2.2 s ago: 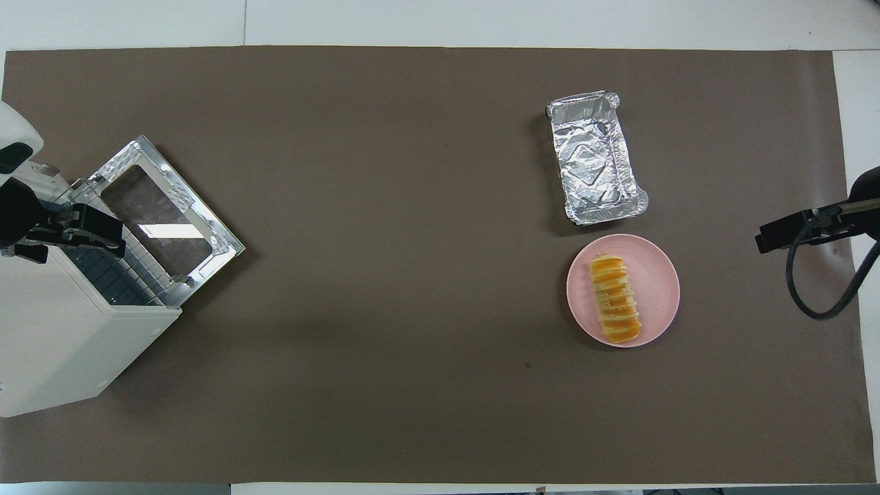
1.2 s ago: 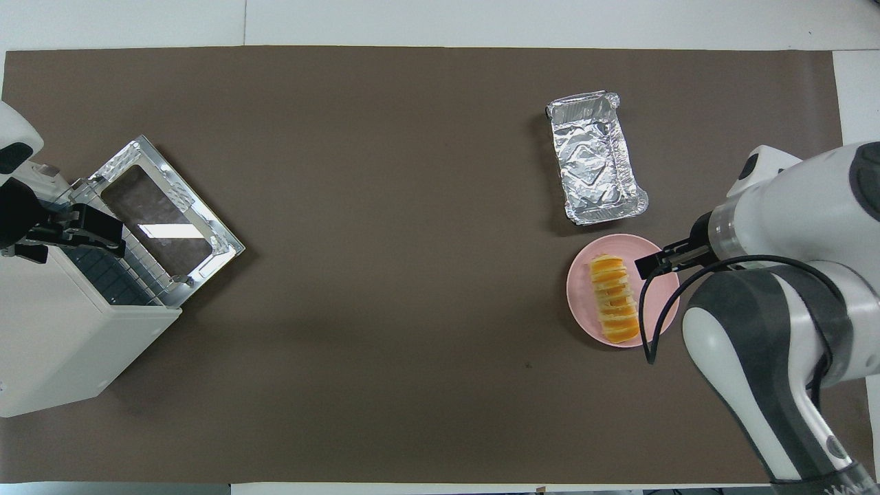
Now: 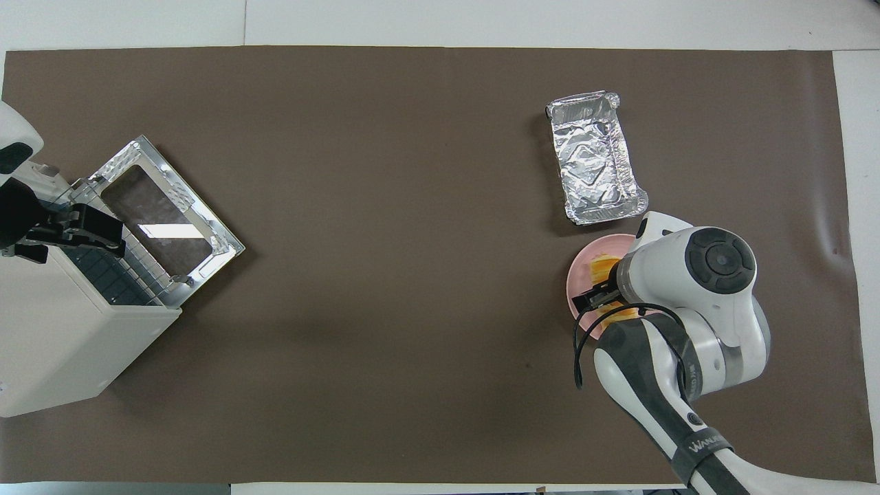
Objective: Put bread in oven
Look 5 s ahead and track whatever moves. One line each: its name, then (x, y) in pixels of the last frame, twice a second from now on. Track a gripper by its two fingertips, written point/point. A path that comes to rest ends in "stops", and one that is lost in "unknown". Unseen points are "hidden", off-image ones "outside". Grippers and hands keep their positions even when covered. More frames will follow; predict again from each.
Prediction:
golden bread loaf: (615, 298) (612, 301) (614, 298) (629, 245) (616, 178) (598, 160) (586, 164) (584, 166) (586, 166) (593, 168) (572, 175)
robot's right gripper: (627, 278)/(583, 299) (617, 279)/(585, 296) (607, 285)/(599, 289) (633, 231)/(626, 234) (616, 159)/(610, 162) (586, 139)/(581, 142) (593, 145)/(573, 154) (642, 129)/(603, 146) (650, 140)/(616, 154) (632, 154)/(626, 156) (617, 159)/(616, 160)

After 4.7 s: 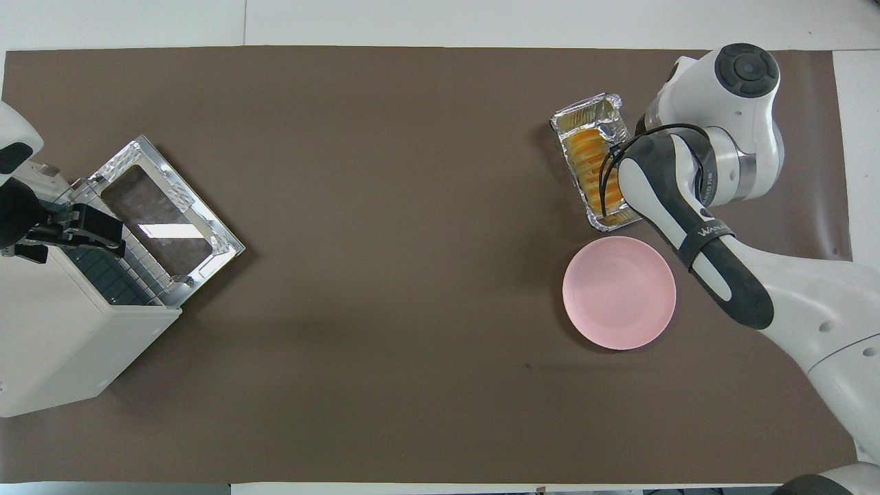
golden bread loaf: (595, 169) (562, 178) (439, 214) (389, 243) (396, 253) stops
aluminium foil tray: (605, 161) (574, 166) (446, 205) (394, 236) (402, 248) stops
robot's left gripper: (117, 247)/(44, 254) (117, 247)/(44, 254) (117, 247)/(44, 254) (117, 247)/(44, 254) (117, 247)/(44, 254) (117, 247)/(44, 254) (117, 247)/(44, 254) (120, 249)/(47, 255) (129, 250)/(55, 254) (141, 240)/(68, 243) (321, 203)/(259, 211)
robot's right gripper: (628, 155)/(627, 155) (605, 160)/(604, 160) (455, 203)/(454, 203) (428, 238)/(427, 238) (439, 244)/(427, 244) (496, 225)/(446, 222) (622, 179)/(566, 187) (725, 185)/(667, 204) (790, 225)/(723, 247) (806, 226)/(737, 245) (808, 228)/(738, 244)

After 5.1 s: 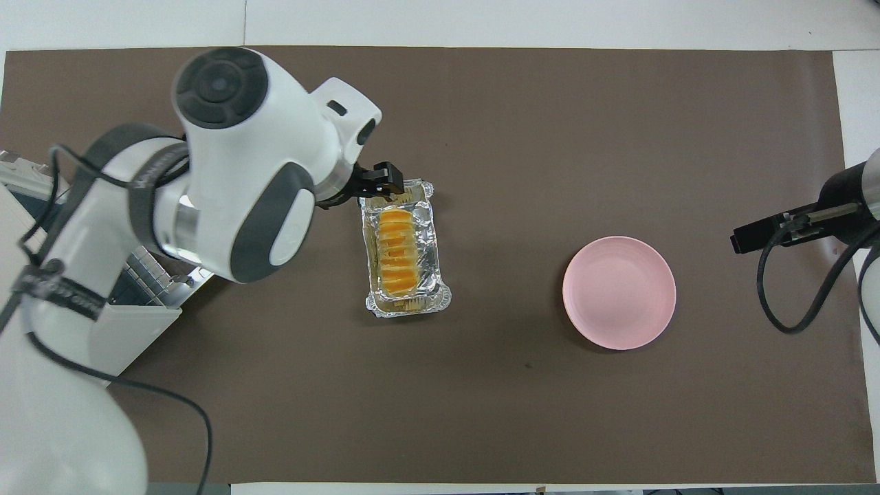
golden bread loaf: (397, 253) (397, 253) (397, 253) (397, 253) (373, 242) (255, 208) (151, 212) (117, 226) (95, 244) (84, 254) (85, 255)
aluminium foil tray: (403, 249) (403, 249) (403, 249) (402, 249) (377, 240) (255, 206) (149, 210) (114, 224) (94, 239) (85, 245) (86, 245)
robot's left gripper: (381, 192)/(323, 200) (457, 215)/(408, 219) (456, 235)/(421, 240) (443, 247)/(430, 249) (425, 239)/(425, 239) (280, 173)/(280, 174) (174, 175)/(173, 176) (155, 192)/(155, 192) (124, 215)/(123, 216) (117, 230)/(116, 231) (122, 224)/(104, 234)

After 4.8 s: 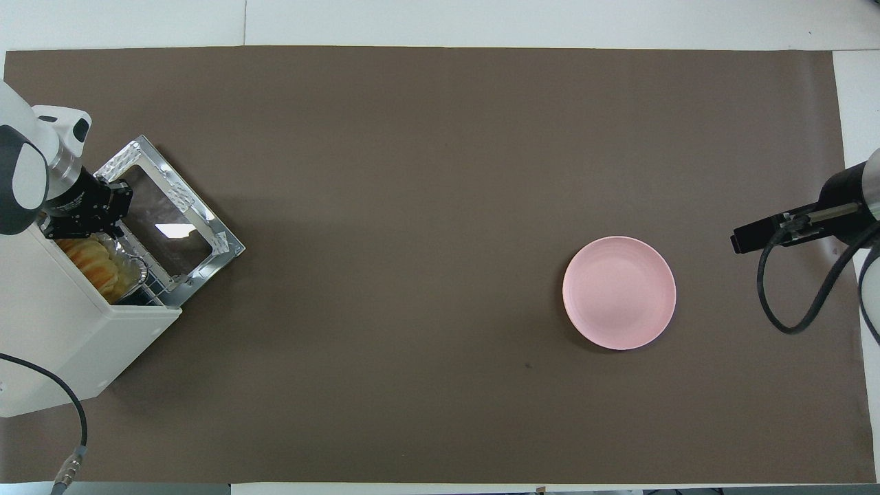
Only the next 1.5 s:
robot's left gripper: (116, 231)/(114, 232) (134, 206)/(89, 229) (121, 189)/(56, 209) (85, 247)/(11, 259)

